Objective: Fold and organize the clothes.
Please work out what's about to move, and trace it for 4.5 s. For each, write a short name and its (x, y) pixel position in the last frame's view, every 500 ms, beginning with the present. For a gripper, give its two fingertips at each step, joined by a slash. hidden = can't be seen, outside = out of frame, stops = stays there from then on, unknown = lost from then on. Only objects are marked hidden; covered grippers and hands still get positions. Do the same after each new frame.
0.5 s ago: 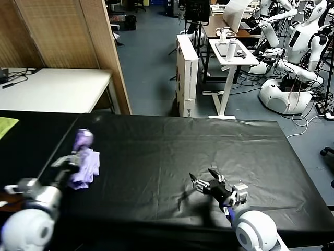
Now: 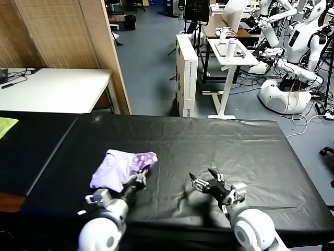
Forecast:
purple patterned shirt: (122, 168) (125, 171) (129, 174) (139, 174) (158, 170) (168, 166) stops
robot's left gripper: (139, 163)/(141, 162) (150, 164)/(161, 163) (124, 156)/(143, 154) (113, 158)/(132, 155) (107, 160)/(126, 156) (105, 162)/(124, 158) (100, 168)/(118, 162) (98, 169)/(117, 163) (92, 165)/(113, 163) (92, 188)/(116, 188)
robot's right gripper: (209, 167)/(190, 171) (198, 169)/(180, 171) (175, 173)/(158, 173) (158, 177)/(154, 177) (184, 162)/(183, 163) (204, 153)/(191, 158) (207, 141)/(189, 148) (212, 150)/(195, 157) (236, 139)/(214, 144) (261, 178)/(236, 181)

